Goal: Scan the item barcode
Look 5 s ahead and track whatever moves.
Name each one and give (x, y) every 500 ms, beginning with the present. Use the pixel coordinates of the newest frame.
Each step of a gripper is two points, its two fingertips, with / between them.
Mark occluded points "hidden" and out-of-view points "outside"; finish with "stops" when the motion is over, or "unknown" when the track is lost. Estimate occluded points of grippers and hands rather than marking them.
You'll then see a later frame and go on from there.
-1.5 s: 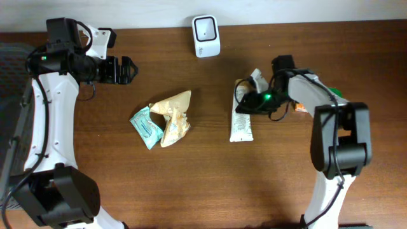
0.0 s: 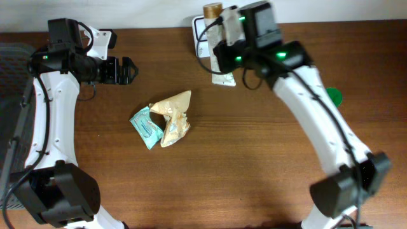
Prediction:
white tube with gold cap: (219, 46) (221, 40) (224, 35) (231, 38) (288, 116) (307, 123) stops
tan snack bag: (173, 117) (173, 117) (173, 117) (173, 117) (173, 117) (173, 117) (173, 117) (172, 119) (218, 116) (221, 115) (218, 114)
robot's right gripper: (216, 49)/(217, 49) (220, 31)/(221, 31) (225, 37)/(225, 37) (231, 35)/(231, 34) (292, 115)/(292, 115) (284, 94)/(301, 97) (178, 104)/(194, 101) (174, 120)/(184, 117) (224, 117)/(225, 116) (243, 96)/(268, 97) (223, 106)/(241, 118)

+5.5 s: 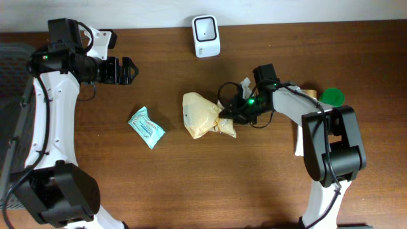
tan snack bag: (207, 116) (256, 108) (234, 111) (230, 119) (226, 121) (226, 119) (223, 119) (216, 121) (210, 123) (229, 108) (248, 93)
robot's left gripper: (109, 70)/(137, 71) (109, 70)/(137, 71) (109, 70)/(137, 71) (109, 70)/(137, 71) (109, 70)/(137, 71) (109, 70)/(137, 71) (179, 92)/(182, 92) (190, 121)/(190, 121) (191, 123)/(191, 123) (189, 123)/(189, 123) (185, 120)/(186, 119)
robot's right gripper: (221, 117)/(223, 118) (257, 96)/(257, 96) (191, 131)/(206, 119) (228, 108)/(238, 108) (222, 102)/(240, 102) (241, 100)/(257, 101) (225, 110)/(238, 112) (217, 111)/(230, 114) (212, 115)/(224, 117) (206, 119)/(206, 119) (253, 99)/(253, 99)

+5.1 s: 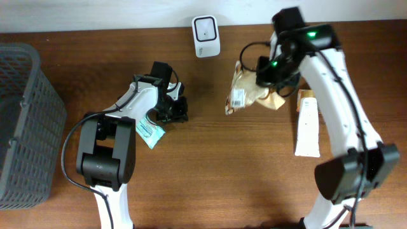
tan snack bag: (252, 90) (256, 81) (254, 66) (251, 36) hidden (184, 2) (197, 4) (216, 6) (238, 26) (263, 110) (268, 114)
robot's left gripper: (185, 120)/(187, 119) (185, 120)/(188, 119) (185, 120)/(189, 119) (140, 97)/(164, 90) stops
robot's right gripper: (260, 84)/(261, 84) (266, 73)/(266, 73) (261, 73)/(262, 73) outside outside outside outside (217, 1)/(217, 1) (256, 28)/(256, 28) (270, 95)/(276, 95) (235, 117)/(241, 116)

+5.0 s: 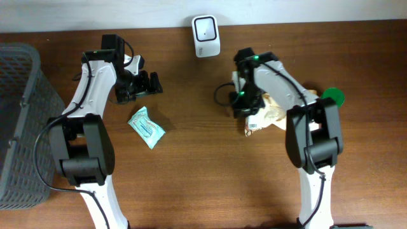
white tube with gold cap: (308, 123) hidden hidden (335, 128) stops
tan snack bag: (268, 114) (305, 113) stops
teal packet: (146, 127) (146, 127) (146, 127) (151, 125) (164, 119) (185, 115) (206, 111) (211, 111) (212, 112) (214, 107) (212, 107)
jar with green lid: (330, 102) (358, 105) stops
robot's left gripper: (137, 97)/(162, 90) (137, 97)/(162, 90) (93, 64)/(124, 56) stops
robot's right gripper: (235, 117)/(241, 116) (276, 111)/(282, 112) (169, 103)/(185, 97) (146, 132)/(155, 128) (175, 115)/(175, 115) (214, 112)/(217, 108) (198, 101)/(199, 100) (204, 108)/(204, 108) (193, 120)/(201, 117) (231, 107)/(239, 105) (225, 99)/(237, 104)

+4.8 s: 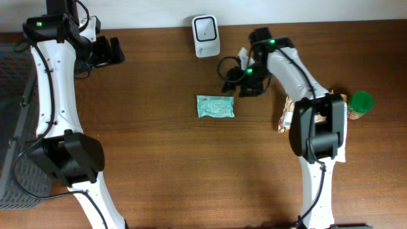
teal packet: (215, 106) (207, 107) (204, 107) (205, 107) (206, 107) (225, 74) (220, 49) hidden hidden hidden (320, 87)
robot's left gripper: (95, 66)/(125, 58) (95, 66)/(125, 58) (153, 77)/(153, 77) (195, 102)/(195, 102) (196, 103)/(196, 103) (141, 80)/(155, 74) (101, 91)/(127, 80) stops
robot's right gripper: (223, 91)/(237, 95) (209, 102)/(218, 107) (209, 103)/(217, 107) (209, 103)/(217, 108) (212, 104)/(213, 105) (224, 74)/(224, 74) (245, 49)/(245, 49) (214, 17)/(215, 17) (215, 24)/(215, 24) outside (331, 89)/(331, 89)

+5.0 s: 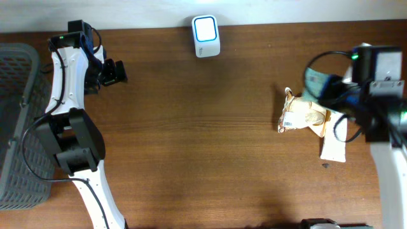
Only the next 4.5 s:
teal packet: (320, 87) (319, 114) stops
robot's left gripper: (100, 91)/(127, 81) (100, 91)/(127, 81) (100, 91)/(126, 81) (99, 91)/(126, 81) (99, 91)/(126, 81) (101, 78)/(132, 70) (105, 113)/(140, 119) (105, 142)/(140, 147) stops
robot's right gripper: (331, 89)/(331, 89) (323, 96)/(346, 108) (339, 105)/(383, 119) (306, 120)/(339, 124) (292, 135)/(322, 138) stops

